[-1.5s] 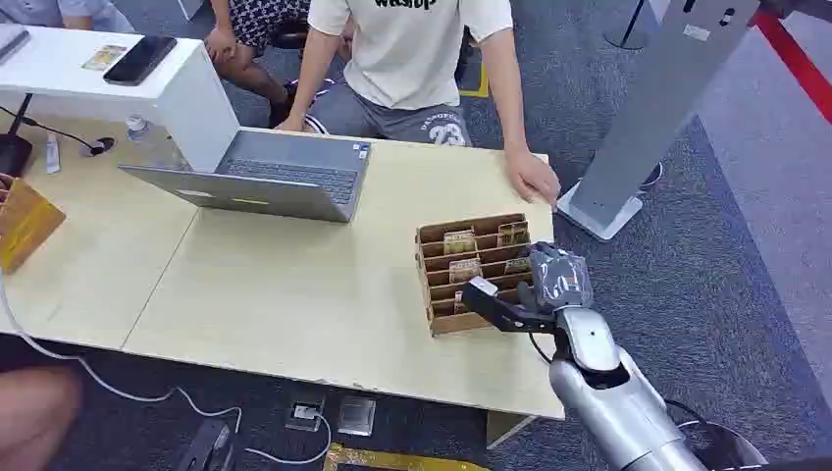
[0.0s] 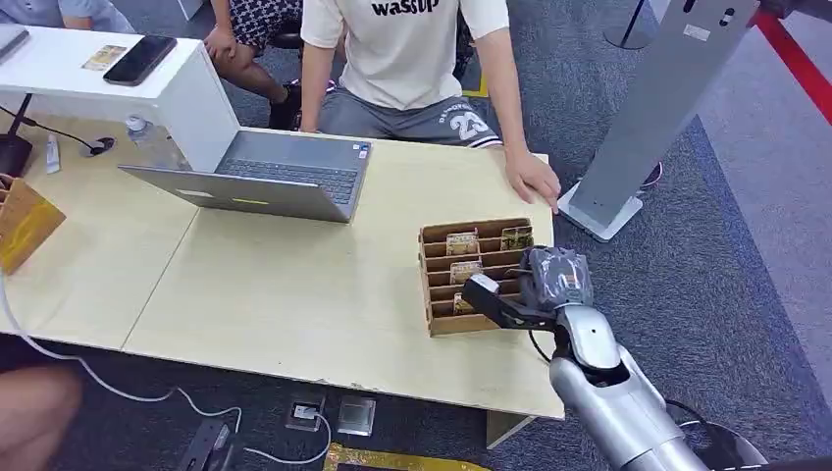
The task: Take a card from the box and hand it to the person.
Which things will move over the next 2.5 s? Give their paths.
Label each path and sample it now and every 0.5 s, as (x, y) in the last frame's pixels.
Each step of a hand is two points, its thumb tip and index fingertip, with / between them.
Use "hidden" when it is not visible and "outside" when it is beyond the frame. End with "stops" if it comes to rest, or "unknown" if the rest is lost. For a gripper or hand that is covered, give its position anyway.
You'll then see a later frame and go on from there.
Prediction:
yellow printed card: (519, 273) (516, 259) (481, 219) (480, 191) (485, 194) (377, 105)
robot hand: (524, 277)/(524, 267) (521, 264)/(520, 254) (497, 224)/(495, 215) (498, 200)/(498, 193) (498, 211)/(501, 196) (474, 259)/(520, 189)
human hand on the right: (530, 202)/(555, 210) (529, 200)/(554, 210) (477, 170)/(501, 186) (429, 193)/(471, 207) (430, 191)/(478, 206) (382, 104)/(381, 112)
human hand on the left: outside outside (281, 129)/(263, 131) (273, 125)/(259, 129) (273, 125)/(257, 129) (331, 111)/(341, 126)

